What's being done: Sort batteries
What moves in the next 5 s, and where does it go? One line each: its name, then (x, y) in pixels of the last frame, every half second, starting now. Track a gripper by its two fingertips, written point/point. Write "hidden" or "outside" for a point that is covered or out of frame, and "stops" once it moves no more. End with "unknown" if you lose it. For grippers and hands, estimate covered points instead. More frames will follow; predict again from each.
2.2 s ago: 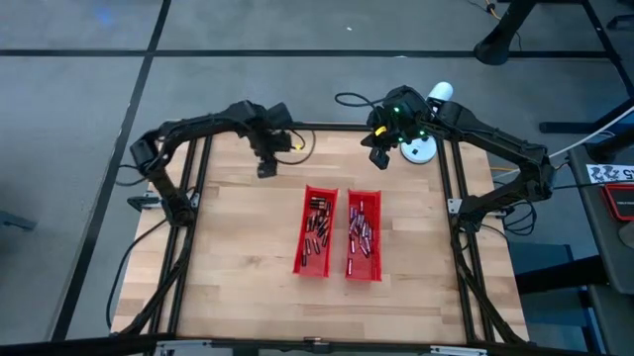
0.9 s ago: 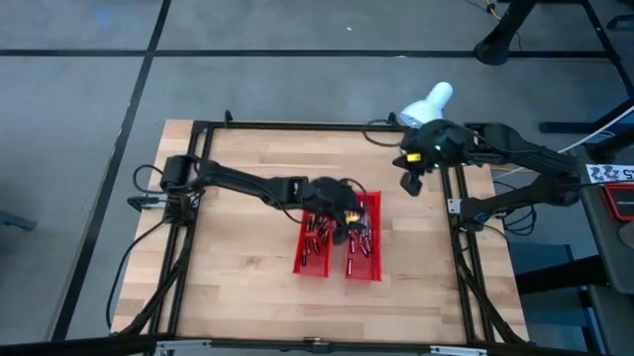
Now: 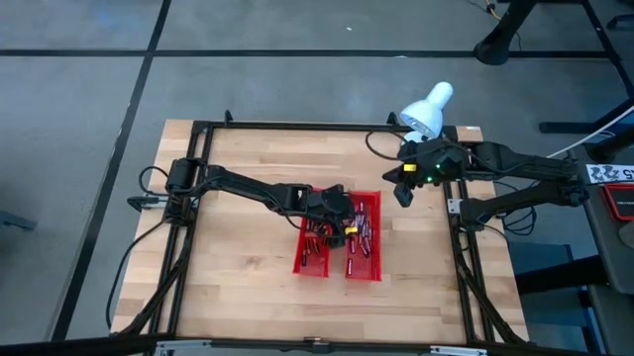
robot's left gripper: (356, 216)/(357, 230) (356, 217)/(357, 236) (357, 201)/(359, 221) (337, 181)/(341, 201) (318, 175)/(320, 190) (291, 178)/(292, 187) (261, 165)/(261, 169) (244, 165)/(244, 166) (233, 165)/(233, 165) (230, 170)/(230, 170) (239, 179)/(239, 179)
robot's right gripper: (384, 177)/(384, 177) (382, 176)/(382, 175) (383, 178)/(384, 178) (388, 183)/(388, 182) (388, 179)/(388, 178) (381, 173)/(381, 172) (380, 170)/(380, 170) (386, 175)/(386, 174) (402, 176)/(402, 175) (405, 187)/(405, 186) (407, 195)/(407, 195)

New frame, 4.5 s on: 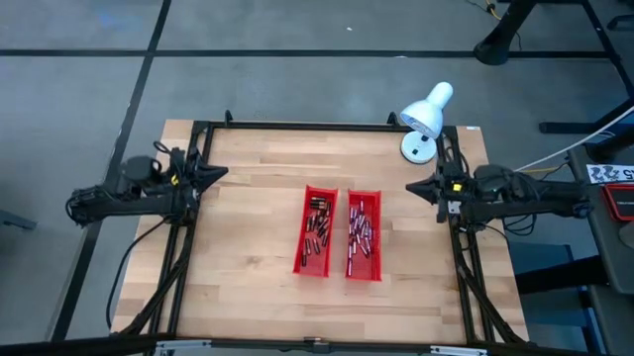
robot's left gripper: (230, 170)/(230, 170) (239, 179)/(239, 179) (247, 182)/(247, 182) (251, 191)/(251, 191) (252, 197)/(252, 197) stops
robot's right gripper: (405, 187)/(405, 186) (407, 195)/(407, 195) (401, 203)/(401, 203) (400, 213)/(400, 213) stops

